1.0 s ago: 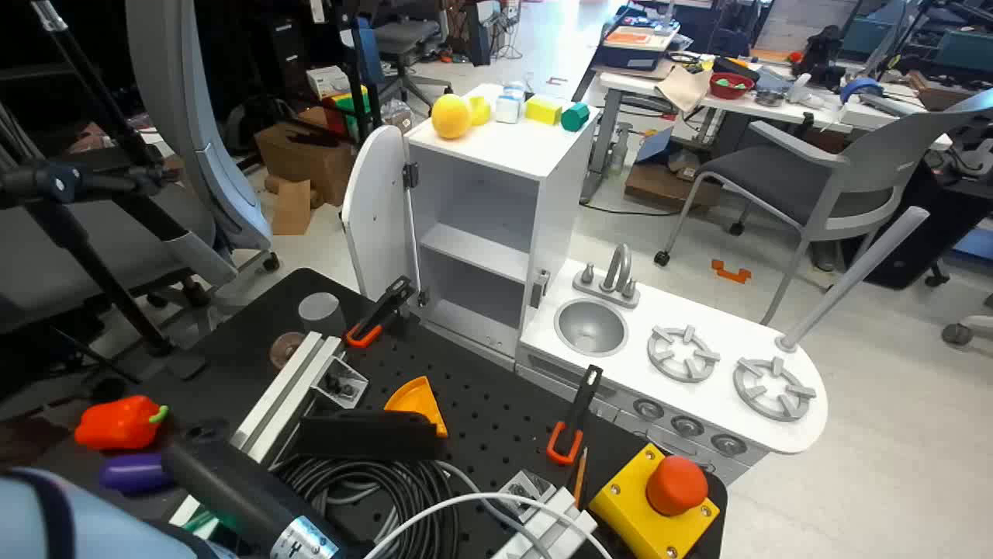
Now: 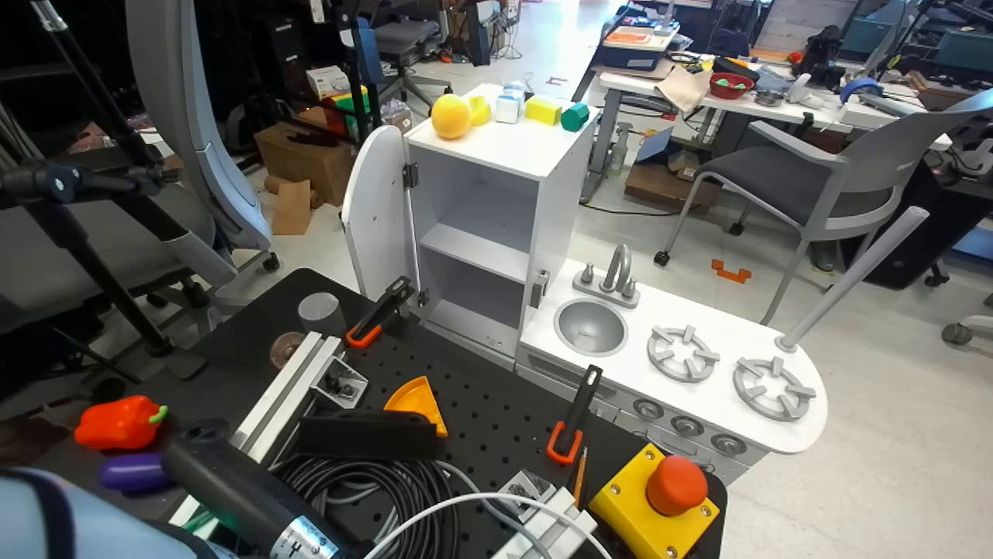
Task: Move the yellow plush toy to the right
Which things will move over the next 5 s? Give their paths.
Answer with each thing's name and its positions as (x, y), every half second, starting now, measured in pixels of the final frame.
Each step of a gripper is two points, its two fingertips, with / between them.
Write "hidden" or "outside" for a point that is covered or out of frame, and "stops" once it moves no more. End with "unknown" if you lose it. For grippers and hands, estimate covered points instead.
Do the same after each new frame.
round yellow plush toy: (452, 116) (452, 116) (452, 116) (452, 116) (452, 116) (454, 116) (449, 115) (453, 114) (490, 101) (535, 105) (542, 116)
gripper: (483, 62)/(387, 78) (463, 62)/(372, 68) (461, 46)/(392, 35) (475, 66)/(426, 50) (464, 100)/(425, 84) (471, 113)/(436, 98) (462, 111)/(445, 103) (457, 111)/(452, 108) (500, 94)/(495, 92) (545, 101)/(541, 99) (549, 115)/(546, 113)

